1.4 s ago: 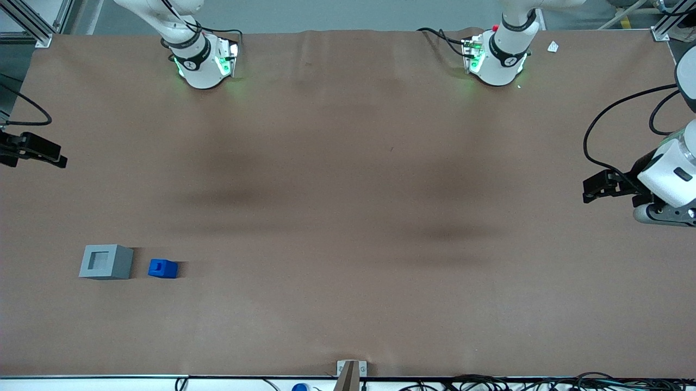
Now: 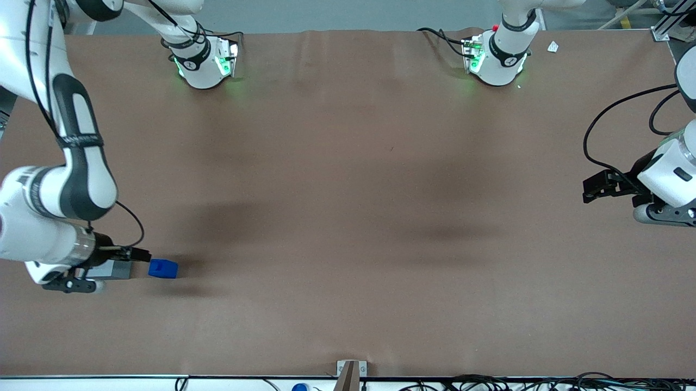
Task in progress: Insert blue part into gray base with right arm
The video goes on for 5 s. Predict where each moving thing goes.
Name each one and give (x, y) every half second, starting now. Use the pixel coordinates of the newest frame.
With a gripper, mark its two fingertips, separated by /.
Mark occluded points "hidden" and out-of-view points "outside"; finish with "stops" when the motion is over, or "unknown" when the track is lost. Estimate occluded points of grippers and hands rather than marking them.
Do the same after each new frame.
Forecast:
small blue block: (163, 268) (163, 268) (163, 268) (138, 261) (109, 252) (98, 252) (95, 256) stops
gripper: (119, 256)/(149, 258) (140, 270)/(168, 272) (150, 272)/(165, 274) (136, 263)/(151, 265) (85, 255)/(102, 254) (78, 262)/(96, 260) (75, 262)/(92, 261) (79, 263)/(95, 262) (79, 263)/(96, 263) (80, 266)/(99, 265) (36, 243)/(71, 244)

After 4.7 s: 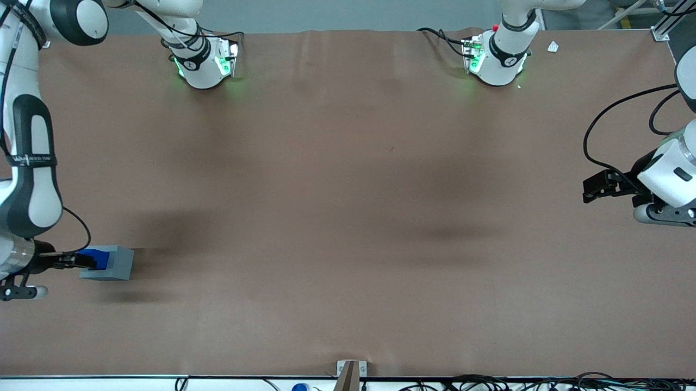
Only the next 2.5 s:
gripper: (69, 266)/(97, 266) (17, 215)/(57, 216) (25, 182)/(68, 183) (41, 182)/(83, 183) (49, 182)/(91, 183) (40, 160)/(83, 162)

